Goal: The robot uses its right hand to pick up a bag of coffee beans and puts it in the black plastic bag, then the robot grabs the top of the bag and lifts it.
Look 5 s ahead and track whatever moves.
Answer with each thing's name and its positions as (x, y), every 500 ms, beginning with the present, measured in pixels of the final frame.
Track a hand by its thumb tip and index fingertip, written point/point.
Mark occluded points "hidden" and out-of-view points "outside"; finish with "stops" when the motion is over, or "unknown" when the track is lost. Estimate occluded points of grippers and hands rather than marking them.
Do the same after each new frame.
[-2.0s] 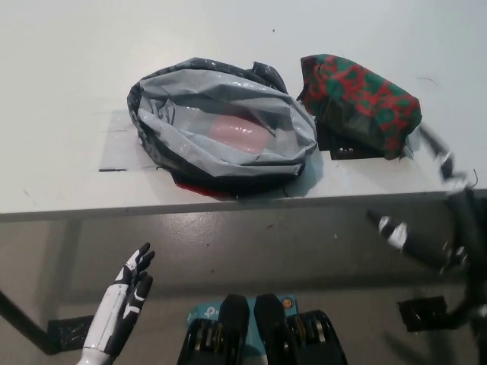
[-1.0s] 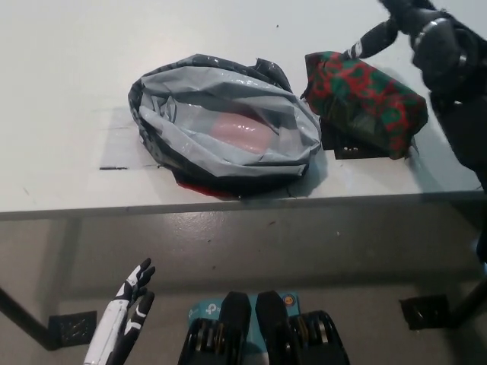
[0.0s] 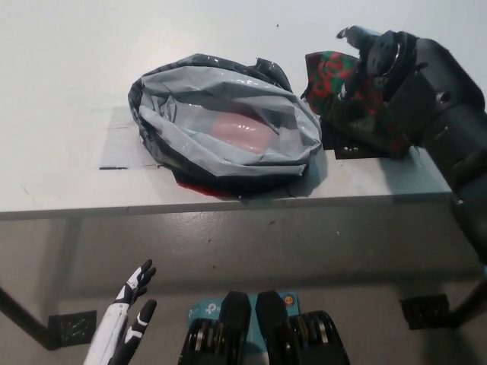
red and green coffee bean bag: (364, 105) (364, 105) (364, 105) (362, 106) (354, 108) (346, 110) (346, 109) (354, 113) (355, 106) (338, 86) (336, 44)
left robot hand: (153, 301)/(151, 261) (155, 302)/(152, 261) (158, 302)/(154, 260) (158, 300)/(154, 257) (160, 298)/(157, 254) (163, 295)/(160, 251) (165, 293)/(162, 248) (169, 294)/(163, 248) (173, 294)/(163, 248) stops
right robot hand: (341, 99)/(338, 36) (353, 90)/(350, 23) (351, 105)/(348, 41) (358, 123)/(363, 67) (354, 139)/(368, 85) (343, 140)/(361, 90) (342, 122)/(364, 83) (353, 110)/(380, 97) (364, 95)/(375, 102) (353, 72)/(358, 84) (352, 29)/(357, 37)

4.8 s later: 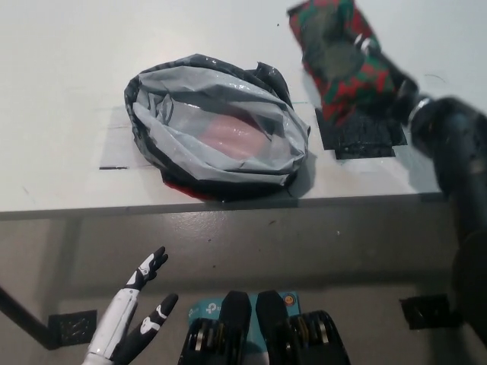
red and green coffee bean bag: (339, 56) (332, 25) (288, 17) (225, 50) (218, 83) (230, 129) (239, 152) stops
left robot hand: (176, 295)/(164, 248) (178, 296)/(165, 249) (180, 298)/(166, 250) (182, 297)/(169, 250) (182, 295)/(170, 248) (183, 292)/(173, 245) (185, 289)/(177, 242) (188, 287)/(180, 240) (187, 285)/(181, 239) (189, 283)/(182, 236) (189, 281)/(183, 234)
right robot hand: (356, 39)/(360, 49) (347, 15)/(354, 19) (294, 1)/(309, 0) (216, 25)/(241, 16) (209, 65)/(223, 42) (216, 65)/(206, 43) (219, 56)/(201, 38) (238, 84)/(229, 43) (264, 129)/(268, 71) (276, 124)/(285, 73) (293, 103)/(292, 74)

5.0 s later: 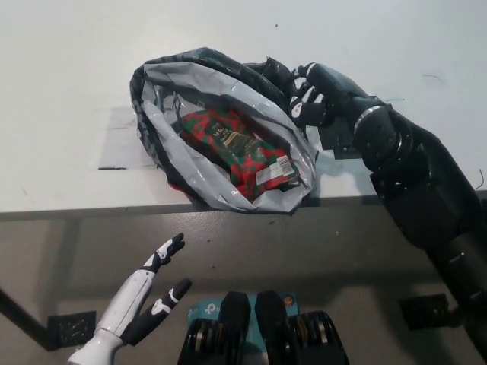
red and green coffee bean bag: (239, 151) (239, 151) (237, 154) (237, 154) (235, 155) (231, 156) (230, 155) (229, 153) (221, 152) (206, 147) (192, 130)
black plastic bag with grey lining: (224, 130) (224, 130) (223, 132) (223, 132) (223, 133) (225, 134) (224, 129) (220, 126) (211, 125) (200, 121) (194, 101)
left robot hand: (189, 281)/(183, 234) (186, 278)/(183, 233) (191, 279)/(186, 232) (190, 278)/(186, 231) (190, 276)/(187, 230) (191, 273)/(187, 227) (191, 270)/(188, 224) stops
right robot hand: (293, 103)/(292, 74) (284, 121)/(291, 69) (278, 146)/(288, 87) (277, 149)/(289, 96) (273, 153)/(291, 108) (273, 138)/(290, 111) (274, 117)/(287, 96) (270, 108)/(284, 90) (259, 105)/(271, 94) (248, 93)/(260, 83) (228, 33)/(243, 29)

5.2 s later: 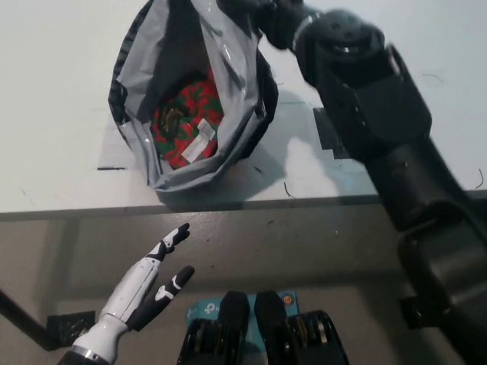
red and green coffee bean bag: (187, 122) (210, 112) (244, 104) (264, 100) (275, 96) (284, 96) (291, 97) (285, 74) (282, 90) (281, 85) (282, 85)
black plastic bag with grey lining: (193, 90) (208, 80) (240, 72) (255, 69) (264, 66) (269, 65) (272, 65) (271, 44) (275, 58) (286, 59) (290, 61)
left robot hand: (193, 268)/(189, 224) (201, 270)/(192, 224) (205, 273)/(193, 225) (209, 274)/(196, 225) (211, 272)/(199, 225) (215, 254)/(203, 205) (219, 251)/(207, 203) (236, 280)/(222, 225) (246, 298)/(231, 240) (248, 299)/(235, 242) (247, 300)/(235, 244)
right robot hand: (215, 0)/(232, 0) outside outside outside outside outside outside outside (314, 0)/(323, 0) (311, 32)/(317, 0) outside

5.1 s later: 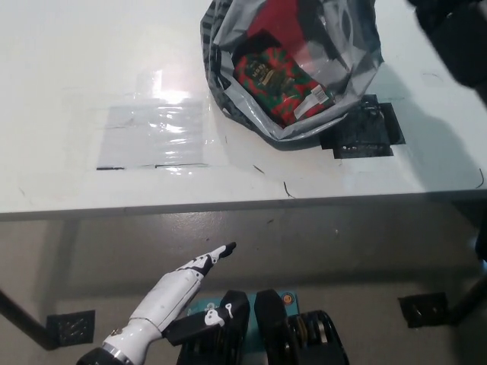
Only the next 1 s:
left robot hand: (247, 300)/(235, 244) (247, 294)/(234, 235) (235, 279)/(228, 230)

